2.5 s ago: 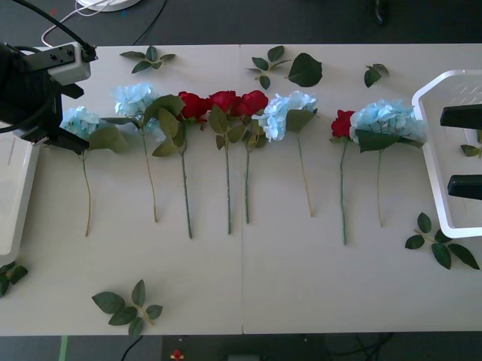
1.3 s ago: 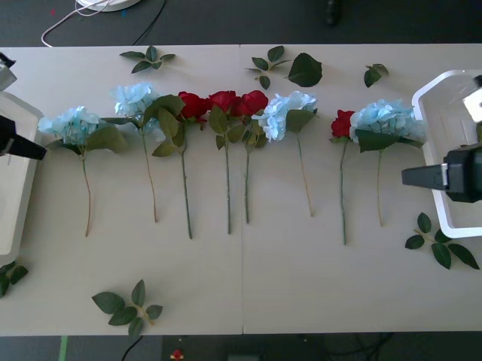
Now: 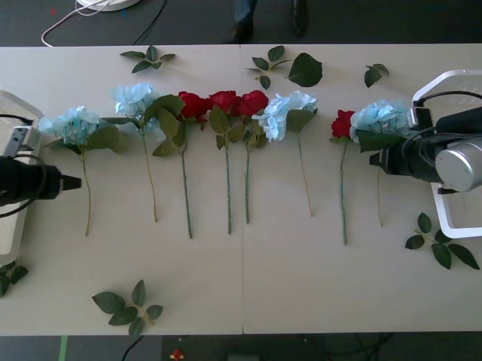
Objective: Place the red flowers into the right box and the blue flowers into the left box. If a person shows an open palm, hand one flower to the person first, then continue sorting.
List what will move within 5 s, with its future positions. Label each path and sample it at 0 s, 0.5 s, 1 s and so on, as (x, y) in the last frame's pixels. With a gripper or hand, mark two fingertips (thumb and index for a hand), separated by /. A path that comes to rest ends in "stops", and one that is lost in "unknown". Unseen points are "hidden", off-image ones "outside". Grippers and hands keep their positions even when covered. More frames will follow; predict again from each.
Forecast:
blue hydrangea: (83, 144) (83, 144) (83, 144) (83, 144) (78, 140) (66, 130) (51, 118) stops
blue hydrangea: (386, 138) (386, 138) (385, 137) (383, 135) (389, 126) (410, 113) (441, 90) (448, 15) (339, 8) (294, 4) (274, 2)
left gripper: (81, 183)/(63, 183) (99, 185)/(72, 185) (111, 187)/(77, 186) (103, 187)/(80, 187) (82, 179)/(77, 179) (59, 161)/(54, 161) (40, 146)/(35, 146) stops
right gripper: (370, 160)/(389, 161) (364, 160)/(389, 161) (364, 161)/(387, 162) (372, 161)/(383, 161) (378, 155)/(384, 156) (388, 148)/(394, 150) (404, 130)/(409, 133) (403, 34)/(408, 38) (331, 4)/(337, 7) outside outside
human hand: outside outside outside outside outside outside outside outside (204, 4)/(202, 9) (238, 6)/(239, 20) (280, 5)/(275, 13)

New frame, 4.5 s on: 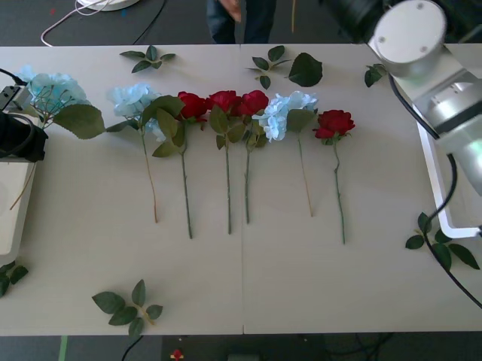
blue hydrangea: (294, 4) (274, 2) hidden hidden hidden hidden hidden hidden hidden hidden hidden
right gripper: outside outside outside outside (280, 12)/(288, 18) (298, 65)/(303, 81) (322, 103)/(333, 112) (345, 140)/(362, 143) (347, 153)/(368, 154) (336, 151)/(358, 152) (325, 148)/(348, 150)
human hand: (238, 6)/(239, 20) (280, 5)/(275, 13) outside outside outside outside outside outside outside outside outside

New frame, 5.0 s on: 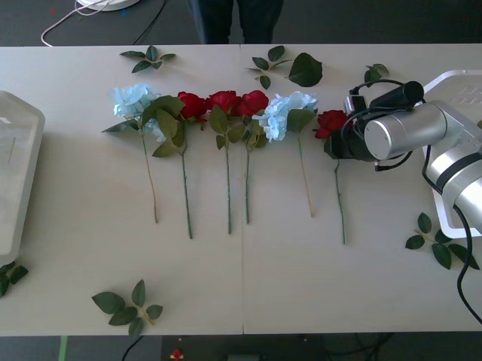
red rose: (335, 150) (340, 150) (344, 149) (454, 89) hidden hidden hidden hidden hidden hidden hidden
left gripper: outside outside outside (28, 128)/(6, 129) (114, 125)/(89, 129) (142, 137)/(115, 139) (154, 152)/(126, 151) (162, 164)/(135, 160) (150, 159)/(131, 156) (138, 153)/(128, 151) (130, 150)/(126, 149)
right gripper: (325, 148)/(348, 150) (333, 147)/(347, 149) (341, 147)/(346, 147) (450, 96)/(455, 96) outside outside outside (457, 105)/(468, 106) (390, 121)/(407, 123) (323, 137)/(346, 140) (284, 148)/(308, 151)

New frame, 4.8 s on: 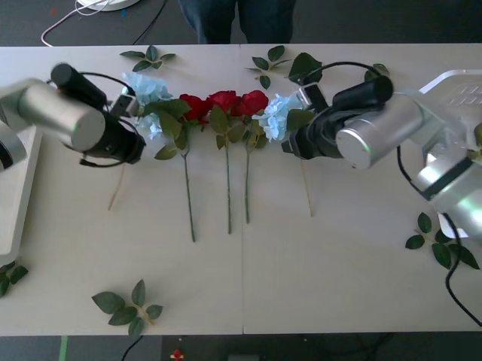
blue hydrangea: (143, 117) hidden hidden hidden hidden hidden hidden hidden hidden hidden (12, 129)
blue hydrangea: (290, 129) (288, 130) (286, 132) (288, 124) (302, 76) (317, 28) (292, 8) (272, 7) (265, 4) hidden hidden
right gripper: (282, 147)/(310, 150) (285, 150)/(305, 152) (288, 154)/(300, 154) (293, 147)/(298, 146) (302, 97)/(307, 98) (311, 48)/(316, 51) (288, 20)/(292, 22) (269, 14)/(274, 15) (264, 8)/(272, 19) (251, 1)/(262, 23) (262, 66)/(280, 82)
human hand: outside outside outside (253, 85)/(227, 137) (250, 79)/(224, 132) (247, 73)/(221, 127) (240, 63)/(224, 113) (256, 67)/(250, 95) (263, 68)/(258, 84) (230, 22)/(225, 31) outside

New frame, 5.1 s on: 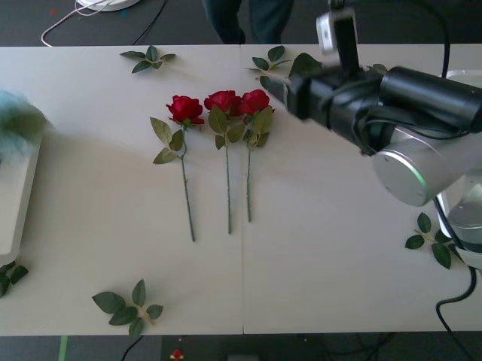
blue hydrangea: (12, 129) (12, 136) (12, 141) stops
red rose with leaves: (255, 135) (255, 135) (255, 135) (255, 135) (255, 135) (255, 136) (257, 136) (270, 138) (269, 131) (276, 137) (281, 142)
left gripper: outside outside outside outside outside (75, 108)/(49, 113) (161, 129)/(134, 135) (199, 144)/(168, 148) (210, 156)/(175, 156) (208, 157)/(174, 158) (207, 159)/(173, 159)
right gripper: (265, 83)/(285, 97) (268, 118)/(292, 126) (266, 133)/(292, 138) (257, 127)/(285, 132) (252, 129)/(280, 134) (253, 130)/(277, 134) (260, 129)/(276, 133) (271, 130)/(276, 132) (267, 123)/(273, 125) (268, 103)/(287, 109) (269, 91)/(298, 100)

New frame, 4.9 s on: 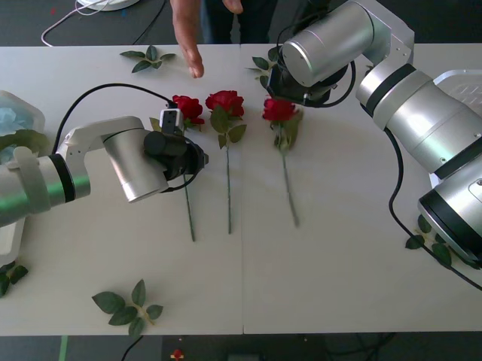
red rose with leaves: (282, 141) (277, 142) (272, 143) (269, 144) (269, 144) (267, 145) (265, 146) (271, 134) (281, 101) (274, 41) (251, 14)
right gripper: (270, 86)/(298, 96) (269, 109)/(297, 114) (268, 131)/(295, 132) (265, 145)/(293, 145) (257, 148)/(286, 149) (253, 150)/(278, 150) (260, 149)/(271, 149) (269, 138)/(274, 138) (278, 110)/(283, 111) (270, 51)/(275, 53) (248, 12)/(253, 13)
human hand: (239, 11)/(200, 76) (231, 16)/(192, 78) (224, 20)/(185, 79) (220, 23)/(181, 81) (220, 25)/(180, 82) (222, 25)/(183, 83) (227, 26)/(192, 85) (225, 25)/(194, 84) (219, 24)/(191, 81) (219, 31)/(201, 79) (226, 41)/(221, 76)

